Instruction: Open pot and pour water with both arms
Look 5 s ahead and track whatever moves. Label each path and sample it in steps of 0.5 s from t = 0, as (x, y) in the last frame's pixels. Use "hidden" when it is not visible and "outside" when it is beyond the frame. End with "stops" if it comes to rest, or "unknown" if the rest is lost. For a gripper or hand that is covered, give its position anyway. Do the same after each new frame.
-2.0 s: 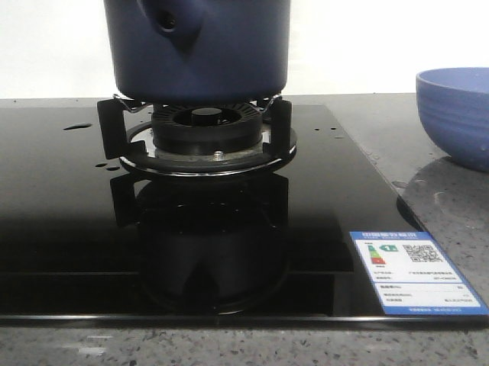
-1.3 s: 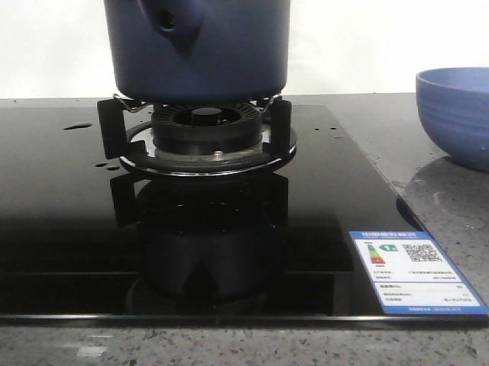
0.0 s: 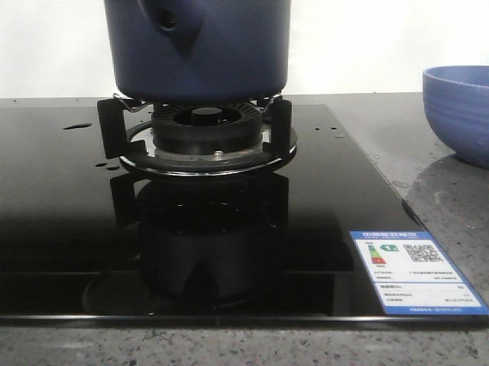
light blue bowl: (468, 114) (449, 20) hidden hidden hidden hidden hidden hidden hidden hidden hidden

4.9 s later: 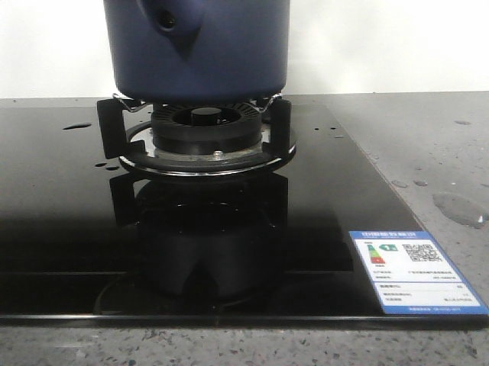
light blue bowl: hidden (455, 63) (455, 99) (456, 115) stops

